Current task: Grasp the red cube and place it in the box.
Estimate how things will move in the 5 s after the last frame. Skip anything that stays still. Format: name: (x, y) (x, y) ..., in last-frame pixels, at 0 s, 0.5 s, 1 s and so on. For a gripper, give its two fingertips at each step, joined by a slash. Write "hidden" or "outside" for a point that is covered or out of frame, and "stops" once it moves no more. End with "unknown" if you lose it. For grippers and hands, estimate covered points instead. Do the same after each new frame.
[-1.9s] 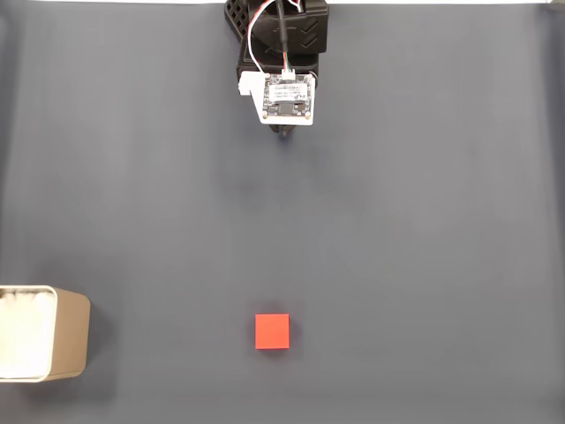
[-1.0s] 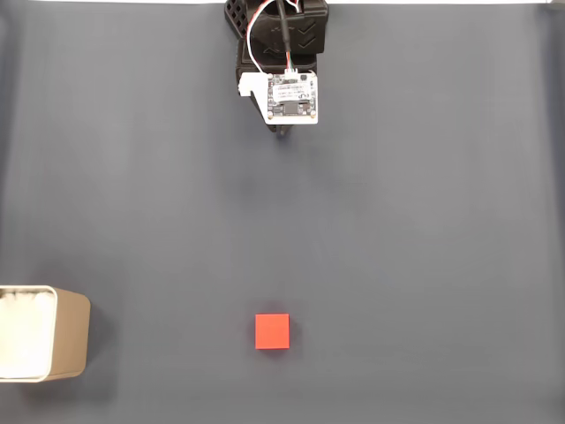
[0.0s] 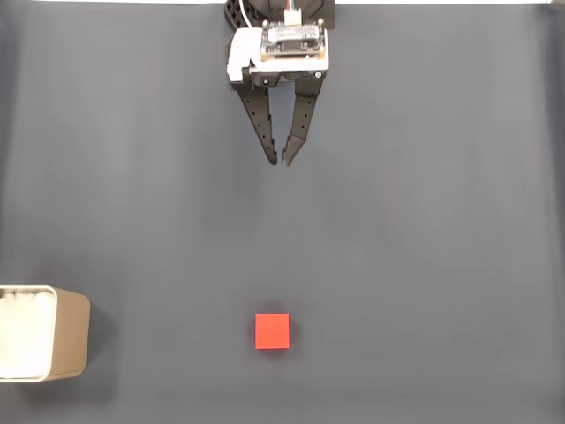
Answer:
black robot gripper: (274, 164)/(286, 165) (273, 178)/(286, 179) (273, 191)/(285, 193) (273, 203)/(286, 206) (268, 222)/(294, 225) (259, 245)/(306, 249) (252, 269)/(321, 274) (252, 296)/(332, 296) (252, 308)/(334, 306) (252, 320)/(332, 316) (251, 327)/(330, 323)

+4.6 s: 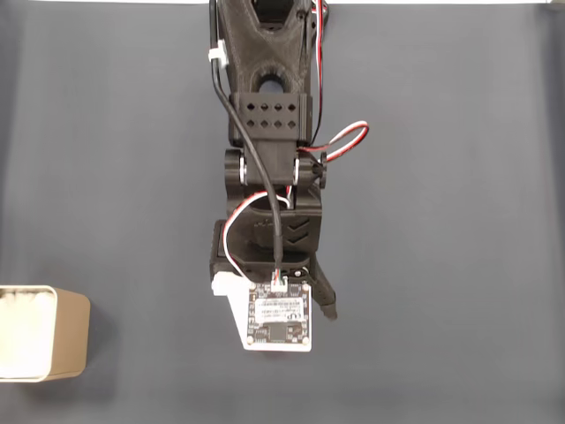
black robot gripper: (252, 322)/(332, 318) (251, 328)/(330, 324) (249, 334)/(328, 330) (249, 337)/(327, 334) (251, 338)/(325, 335) (252, 337)/(312, 336) (254, 337)/(290, 338) (254, 336)/(290, 337) (219, 332)/(259, 337) (176, 327)/(221, 337) (132, 322)/(183, 337)

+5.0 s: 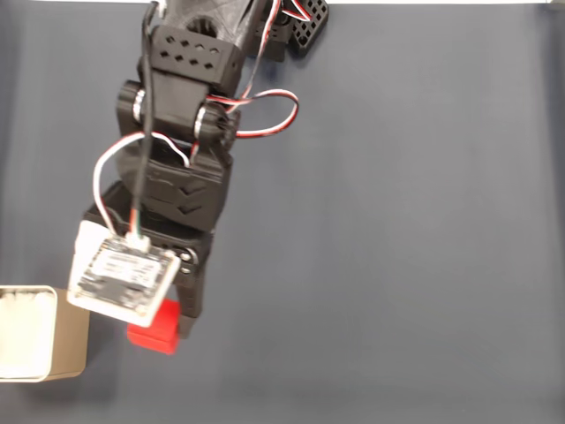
red cube: (156, 324) (106, 329) (55, 333) (20, 335) (8, 334) (2, 332) (0, 329) (0, 329) (26, 342) stops
black robot gripper: (132, 322)/(183, 337) (84, 320)/(132, 345) (35, 319)/(80, 352) (3, 317)/(45, 356) (1, 315)/(28, 355) (0, 311)/(15, 353) (0, 308)/(6, 350) (0, 308)/(6, 350) (0, 307)/(82, 367) (0, 308)/(85, 367) (0, 308)/(59, 371)

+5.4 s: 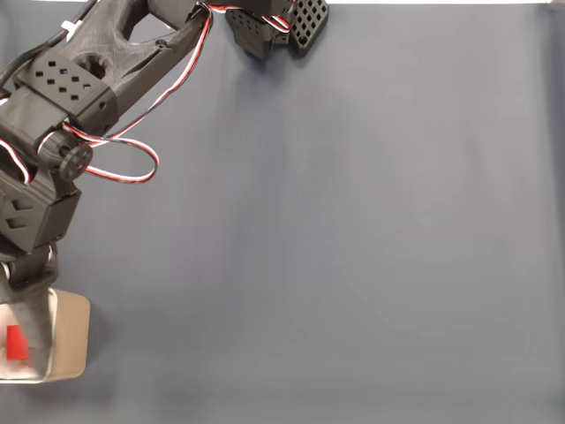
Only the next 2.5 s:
black robot gripper: (0, 309)/(39, 374) (151, 326)/(166, 334) (275, 204)/(288, 205) (274, 168)/(284, 170) (272, 132)/(280, 135) (272, 132)/(280, 135)

